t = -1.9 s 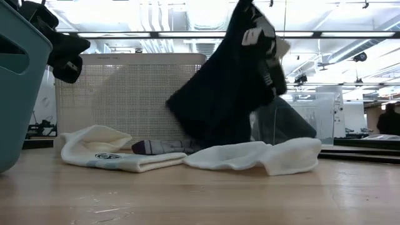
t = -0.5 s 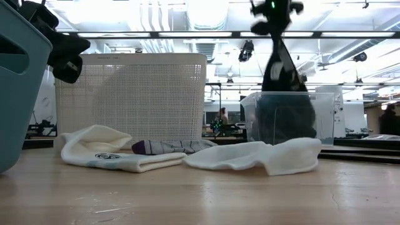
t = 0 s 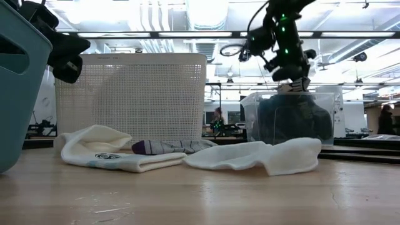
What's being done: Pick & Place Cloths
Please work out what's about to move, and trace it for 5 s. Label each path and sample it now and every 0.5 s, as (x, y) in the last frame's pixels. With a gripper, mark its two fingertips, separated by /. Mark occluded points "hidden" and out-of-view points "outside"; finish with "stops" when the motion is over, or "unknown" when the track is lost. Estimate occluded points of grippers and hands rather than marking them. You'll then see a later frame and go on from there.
plain white sock: (258, 156) (258, 156) (258, 156) (258, 156) (258, 156) (258, 156) (258, 156) (258, 156) (258, 156) (258, 157) (242, 157)
robot's left gripper: (86, 50)/(86, 49) (86, 50)/(86, 49) (86, 50)/(86, 49) (86, 50)/(86, 49) (86, 50)/(86, 49) (86, 50)/(86, 49) (86, 50)/(86, 49) (86, 50)/(86, 49) (86, 50)/(86, 50) (87, 37)/(87, 37) (87, 31)/(87, 31)
robot's right gripper: (302, 93)/(302, 93) (285, 98)/(287, 97) (257, 83)/(265, 81) (238, 74)/(246, 73) (221, 70)/(228, 71) (221, 67)/(225, 71) (237, 98)/(238, 99) (240, 112)/(237, 110) (249, 115)/(245, 115) (273, 129)/(267, 131) (249, 169)/(243, 165)

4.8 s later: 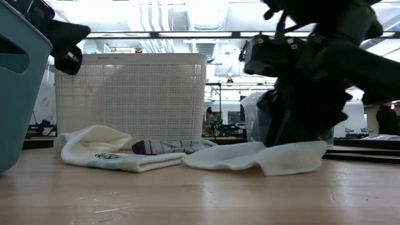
plain white sock: (258, 157) (217, 157) (181, 110) (156, 66) (169, 79) (176, 72) (174, 60) (164, 49) (165, 45) (165, 43) (145, 27)
cream sock with logo: (114, 151) (101, 152) (98, 153) stops
robot's left gripper: (87, 36)/(87, 36) (85, 28)/(84, 27) (84, 21)/(83, 20) outside outside (150, 3)/outside (157, 20)/(147, 1) (170, 22)/(162, 4) (172, 29)/(166, 14) (169, 22)/(168, 18) outside
robot's right gripper: (272, 162)/(264, 160) (221, 167)/(220, 167) (191, 84)/(190, 84) (173, 44)/(173, 44) (184, 56)/(184, 56) (189, 41)/(189, 41) (192, 41)/(192, 41) (180, 25)/(181, 25) (176, 13)/(177, 13) (176, 9)/(176, 9) (179, 18)/(181, 20)

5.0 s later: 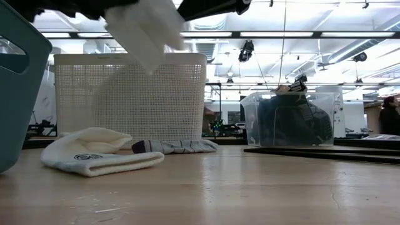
plain white sock: (145, 27) (55, 23) hidden hidden hidden hidden hidden hidden hidden hidden hidden
cream sock with logo: (97, 153) (97, 153) (97, 153) (97, 153) (97, 153) (97, 153) (97, 153) (97, 153) (97, 153) (110, 140) (126, 125)
robot's right gripper: (179, 18)/(181, 20) (181, 34)/(186, 36) (181, 35)/(187, 37) (181, 36)/(186, 38) (182, 37)/(185, 38) (183, 40)/(184, 41) (177, 44)/(179, 50) (179, 56)/(176, 61) (140, 129)/(141, 121) (138, 169)/(138, 161) (157, 141)/(157, 141)

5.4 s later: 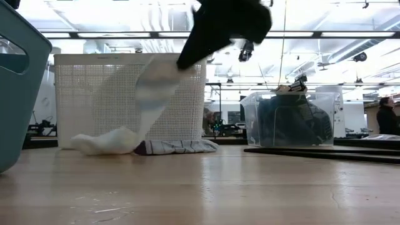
cream sock with logo: (139, 112) (143, 84) (147, 56) (151, 28) (169, 20) (173, 22) (173, 11) hidden hidden hidden hidden
grey sock with purple toe: (174, 147) (180, 147) (185, 148) (190, 148) stops
robot's left gripper: outside outside outside outside outside (160, 5)/(159, 3) outside outside outside outside outside
robot's right gripper: (180, 70)/(180, 70) outside outside outside outside outside outside outside outside outside outside

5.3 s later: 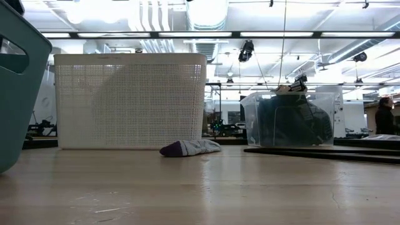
teal plastic basket: (19, 86) (18, 82) (17, 78) (19, 81) (22, 85) (24, 89) stops
robot's left gripper: outside outside outside outside outside outside (159, 53)/(162, 46) (182, 93)/(187, 89) (185, 125)/(192, 126) (184, 130)/(187, 130) (185, 128)/(185, 128)
robot's right gripper: outside outside outside (178, 8)/(190, 13) (183, 76)/(195, 72) (200, 117)/(208, 111) (208, 111)/(213, 106) (226, 79)/(226, 79) (229, 70)/(229, 70) (229, 71)/(229, 71) (234, 79)/(234, 79)

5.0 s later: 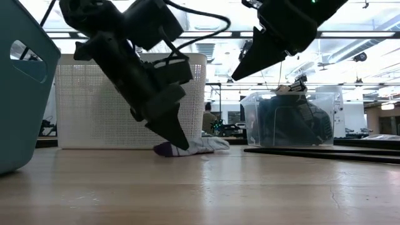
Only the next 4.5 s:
grey sock with purple toe: (191, 147) (190, 116) (131, 30) hidden hidden hidden hidden hidden hidden hidden
robot's left gripper: (185, 128)/(185, 128) (179, 89)/(179, 89) outside outside outside outside outside (77, 30)/(72, 20) (108, 41)/(108, 41) (129, 9)/(129, 8)
robot's right gripper: (234, 79)/(234, 79) (233, 78)/(233, 78) (232, 78)/(232, 78) (232, 78)/(232, 78) (231, 77)/(231, 77) (229, 74)/(229, 74) (229, 76)/(229, 76) (221, 70)/(221, 70) (206, 46)/(206, 46) (200, 27)/(200, 27)

